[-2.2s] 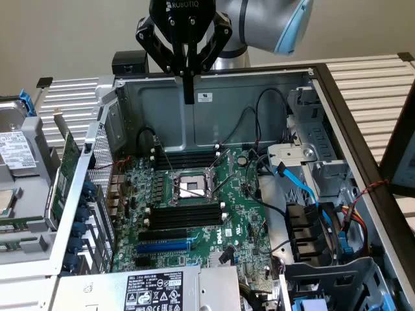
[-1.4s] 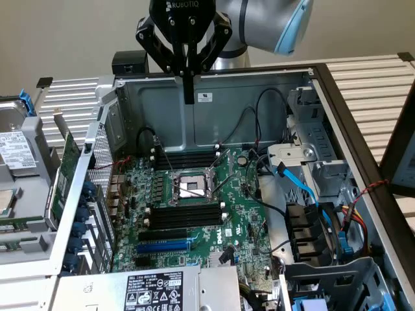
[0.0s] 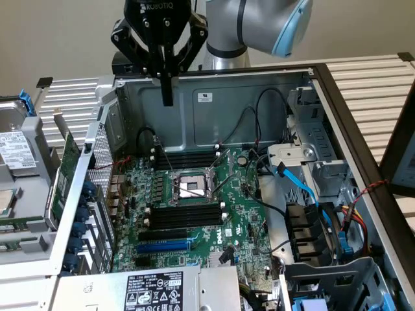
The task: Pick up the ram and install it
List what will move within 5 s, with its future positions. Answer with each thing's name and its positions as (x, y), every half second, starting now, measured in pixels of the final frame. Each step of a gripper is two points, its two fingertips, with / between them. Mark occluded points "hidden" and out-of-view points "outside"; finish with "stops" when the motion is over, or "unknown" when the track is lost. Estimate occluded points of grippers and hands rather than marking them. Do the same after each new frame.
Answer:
black Robotiq gripper: (165, 106)/(171, 106) (151, 107)/(156, 107) (136, 108)/(141, 108) (121, 110)/(126, 110) (104, 111)/(110, 111) (88, 112)/(93, 112) (73, 114)/(78, 114) (57, 117)/(62, 116) (42, 119)/(47, 118) (26, 121)/(31, 121) outside

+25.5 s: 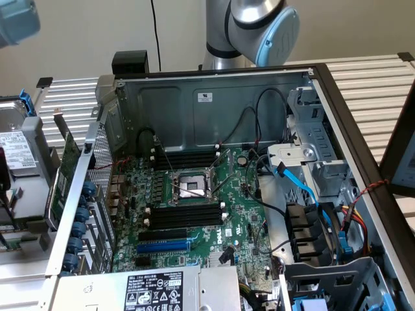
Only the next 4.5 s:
green RAM stick: (9, 246) (9, 246) (9, 246) (9, 246) (9, 246) (9, 244) (8, 233) (6, 223) (5, 213) (4, 202)
black Robotiq gripper: (7, 248)/(14, 228) (8, 250)/(14, 230) (9, 252)/(14, 231) (9, 254)/(14, 233) (11, 251)/(15, 239) (13, 246)/(14, 242) (10, 235)/(11, 231) (7, 224)/(8, 219) (4, 212)/(5, 208) (1, 201)/(2, 197)

